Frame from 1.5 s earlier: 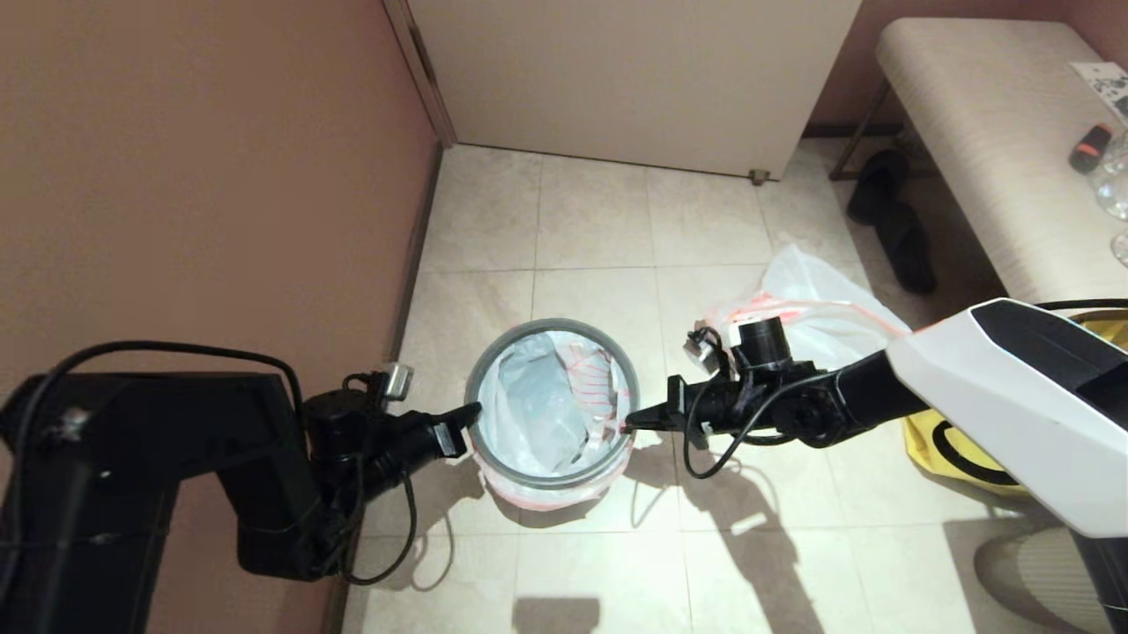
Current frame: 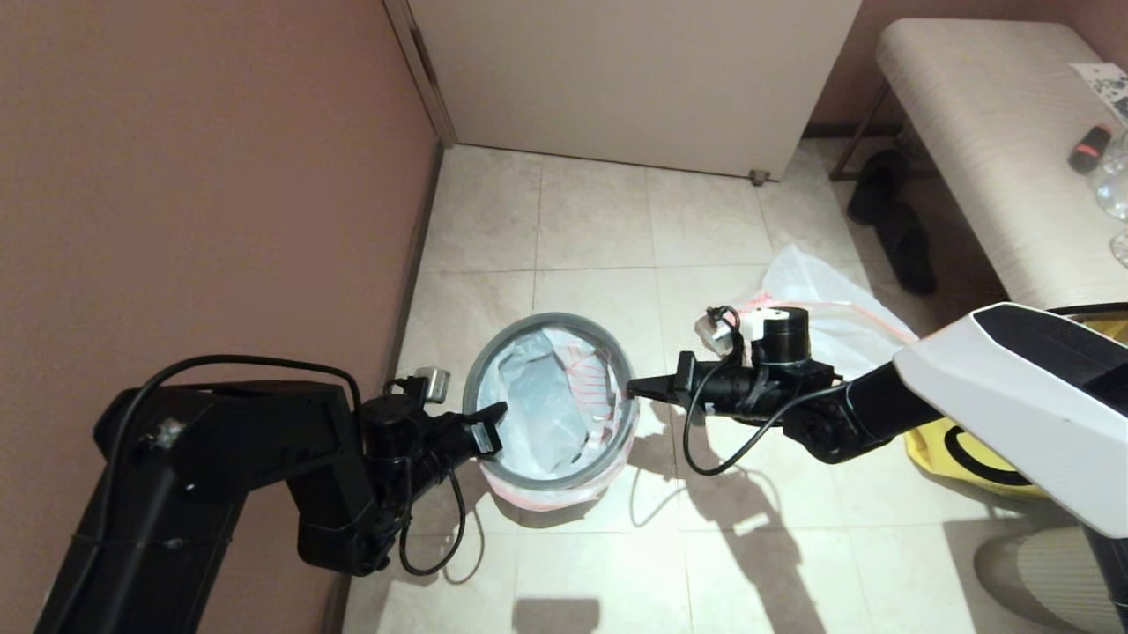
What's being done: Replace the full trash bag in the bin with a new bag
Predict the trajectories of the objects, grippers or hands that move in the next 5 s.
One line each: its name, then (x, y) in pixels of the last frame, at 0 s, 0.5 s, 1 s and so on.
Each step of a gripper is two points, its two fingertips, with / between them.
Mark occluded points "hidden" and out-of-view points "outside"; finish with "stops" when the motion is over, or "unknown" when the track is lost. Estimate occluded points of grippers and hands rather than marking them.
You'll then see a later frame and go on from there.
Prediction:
robot's right gripper: (630, 384)/(630, 385) (610, 408)/(610, 408) (617, 412)/(618, 413) (618, 421)/(619, 422) (619, 423)/(620, 424) (609, 415)/(610, 415) (599, 453)/(600, 454) (611, 447)/(612, 448) (610, 439)/(611, 439) (608, 434)/(609, 435) (618, 427)/(619, 427)

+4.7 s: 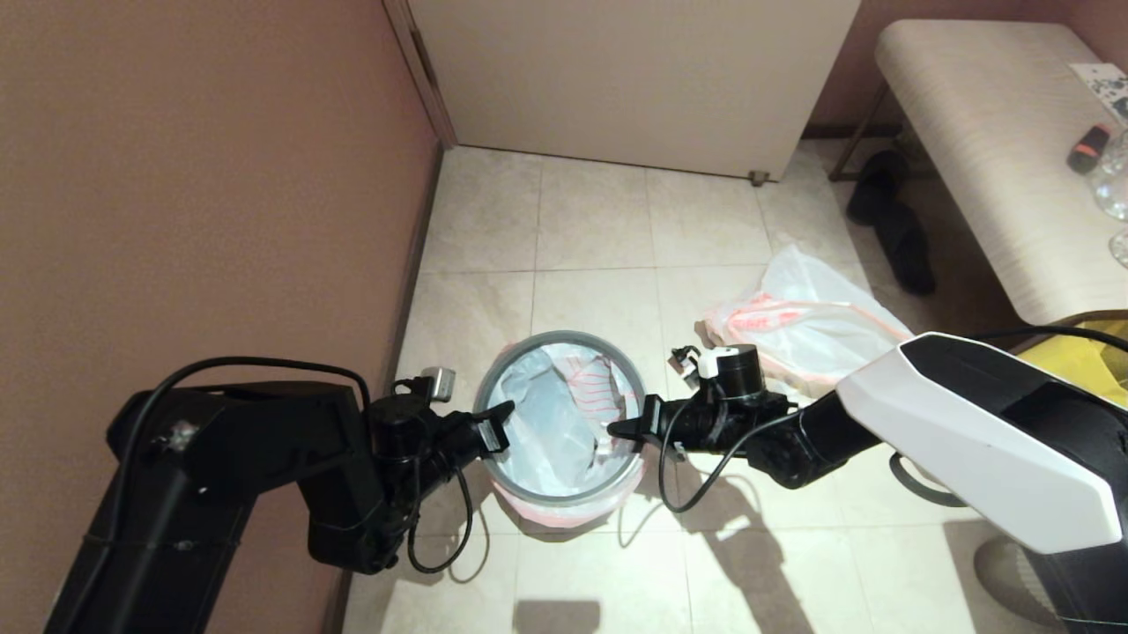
robot's left gripper: (509, 408)/(510, 408) (496, 333)/(496, 333) (427, 381)/(428, 381) (332, 401)/(334, 401) (137, 417)/(140, 417) outside outside outside stops
robot's right gripper: (609, 428)/(610, 429) (632, 393)/(632, 394) (782, 337)/(784, 337) (1075, 326)/(1077, 326) outside outside outside outside outside outside outside

